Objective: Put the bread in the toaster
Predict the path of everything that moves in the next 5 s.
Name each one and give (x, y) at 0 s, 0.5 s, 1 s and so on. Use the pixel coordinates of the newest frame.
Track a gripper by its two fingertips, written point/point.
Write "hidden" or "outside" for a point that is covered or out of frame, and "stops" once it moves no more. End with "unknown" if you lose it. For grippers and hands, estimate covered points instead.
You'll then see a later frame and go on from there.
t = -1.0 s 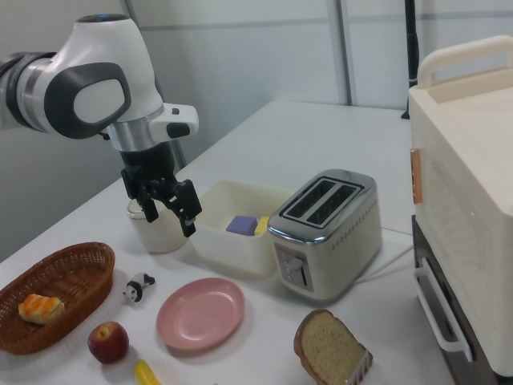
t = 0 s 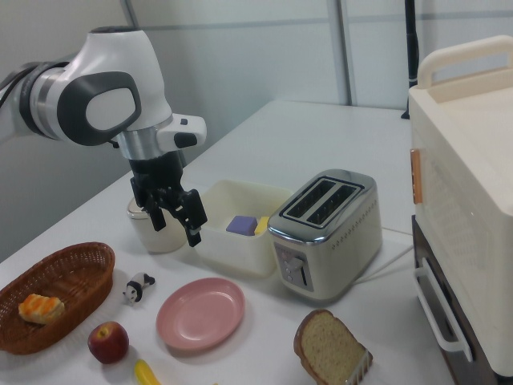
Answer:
slice of bread: (333, 351) (333, 351) (333, 351) (333, 351) (333, 350) (332, 349) (332, 347) (327, 298) (321, 235) (317, 184) (318, 176)
gripper: (196, 243)/(164, 229) (203, 246)/(170, 232) (247, 261)/(210, 246) (313, 301)/(274, 287) (326, 329)/(285, 318) (324, 333)/(288, 324) (320, 332)/(315, 331) (321, 285)/(316, 284) (307, 219)/(303, 217) (297, 167)/(293, 165) (301, 175)/(297, 173)

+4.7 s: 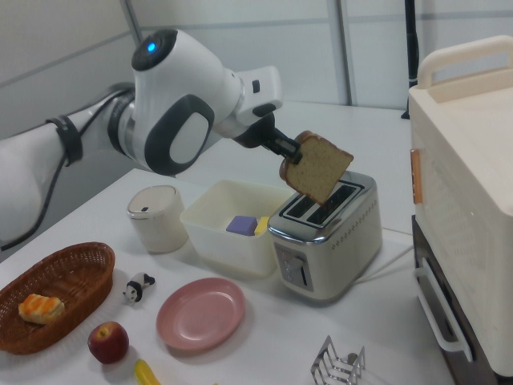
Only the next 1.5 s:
slice of bread: (316, 167) (319, 183) (323, 199) (327, 207)
gripper: (298, 161)/(295, 159) (303, 179)/(299, 177) (310, 186)/(293, 178) (306, 199)/(277, 182)

